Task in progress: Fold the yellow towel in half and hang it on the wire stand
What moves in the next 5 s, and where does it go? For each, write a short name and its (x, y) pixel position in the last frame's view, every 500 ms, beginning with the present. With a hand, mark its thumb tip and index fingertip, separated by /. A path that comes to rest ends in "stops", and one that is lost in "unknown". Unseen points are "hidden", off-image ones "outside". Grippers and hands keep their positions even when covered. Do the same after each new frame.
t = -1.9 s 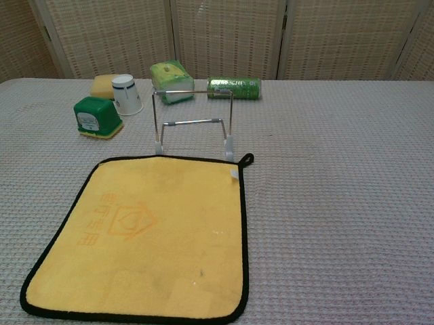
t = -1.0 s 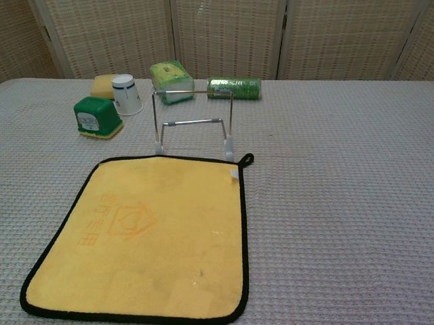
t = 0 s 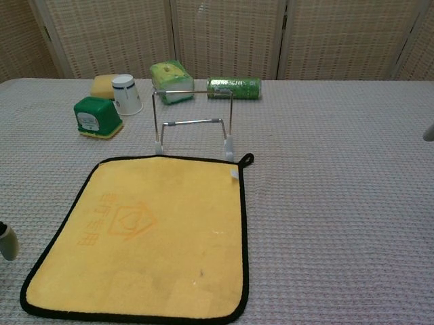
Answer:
yellow towel with dark backing: (149, 237) (149, 237) (149, 237) (149, 237) (149, 237) (149, 237) (149, 237) (148, 236) (150, 224) (154, 203) (154, 193)
left robot hand: (0, 298)/(12, 258) (0, 320)/(41, 282) (27, 313)/(55, 278) (39, 295)/(47, 278) (36, 295)/(42, 278) (34, 294)/(38, 277) (32, 292)/(36, 276) (30, 288)/(33, 273) (43, 261)/(45, 246) (69, 204)/(69, 190) (80, 167)/(80, 155)
right robot hand: (433, 190)/(425, 139) (433, 206)/(388, 158) (433, 207)/(389, 158) (403, 217)/(359, 178) (327, 277)/(292, 245) (265, 318)/(236, 292) (241, 318)/(216, 295) (226, 305)/(212, 291) (227, 274)/(218, 259) (226, 223)/(220, 210) (215, 194)/(211, 183)

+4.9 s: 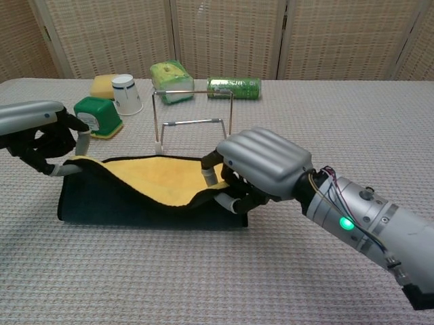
yellow towel with dark backing: (153, 193) (155, 192) (155, 191) (157, 188) (158, 187) (159, 188) (159, 188) (159, 188) (159, 188) (153, 189) (141, 176)
left robot hand: (80, 169)/(80, 156) (80, 162)/(82, 151) (82, 155)/(85, 145) (74, 146)/(79, 135) (62, 141)/(68, 128) (50, 139)/(57, 125) (39, 136)/(47, 122) (33, 137)/(40, 123) (27, 136)/(35, 123) (22, 135)/(30, 121) (15, 124)/(22, 110)
right robot hand: (216, 196)/(212, 185) (212, 187)/(208, 176) (212, 178)/(208, 167) (217, 168)/(214, 157) (219, 162)/(208, 144) (220, 161)/(198, 134) (231, 167)/(207, 145) (250, 191)/(228, 178) (243, 191)/(223, 180) (229, 179)/(216, 174) (213, 128)/(200, 119)

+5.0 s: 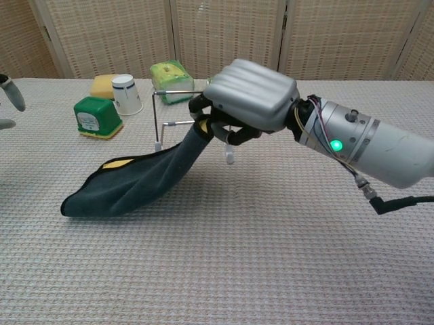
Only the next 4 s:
yellow towel with dark backing: (141, 176) (167, 107) (194, 89) (191, 86) (187, 85) (186, 91) (188, 112) (189, 121) (189, 121)
left robot hand: (15, 124)/(22, 110) (11, 119)/(18, 104) (7, 120)/(15, 106) outside outside outside outside outside outside
right robot hand: (213, 128)/(200, 119) (198, 14)/(190, 0) (212, 0)/(201, 0) (195, 2)/(185, 0) (180, 7)/(170, 1) (179, 26)/(163, 6) (195, 24)/(190, 8) (268, 24)/(271, 3) outside

